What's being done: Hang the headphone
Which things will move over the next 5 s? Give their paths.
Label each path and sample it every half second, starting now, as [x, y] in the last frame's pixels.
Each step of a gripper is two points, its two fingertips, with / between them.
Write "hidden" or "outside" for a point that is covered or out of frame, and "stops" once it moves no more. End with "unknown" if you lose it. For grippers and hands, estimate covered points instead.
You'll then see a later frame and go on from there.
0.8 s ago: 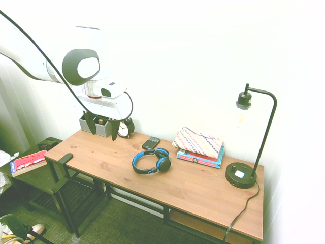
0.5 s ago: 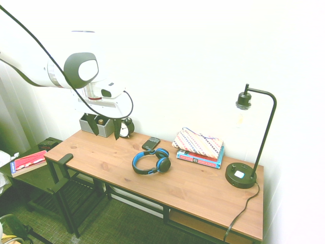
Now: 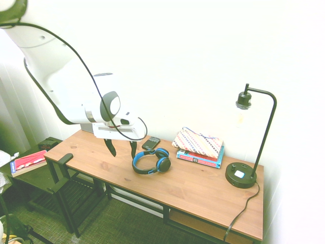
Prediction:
black and blue headphones: [151, 161] [151, 161] [151, 161] [151, 161] [149, 161] [140, 159] [68, 143] [39, 166] [47, 184] [55, 188] [61, 191]
gripper: [132, 155]/[114, 153] [143, 161]/[127, 159] [146, 160]/[130, 158] [142, 163]/[131, 161] [137, 162]/[134, 162] [128, 158]/[127, 157] [57, 138]/[56, 138] [22, 165]/[21, 165] [35, 183]/[34, 183] [48, 185]/[47, 184] [50, 185]/[49, 185]

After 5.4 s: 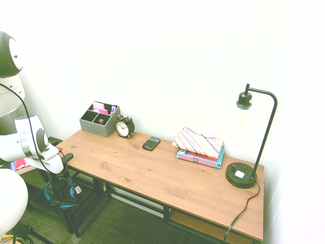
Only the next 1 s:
gripper: [54, 182]/[50, 180] [55, 154]/[47, 150] [64, 144]/[50, 140]

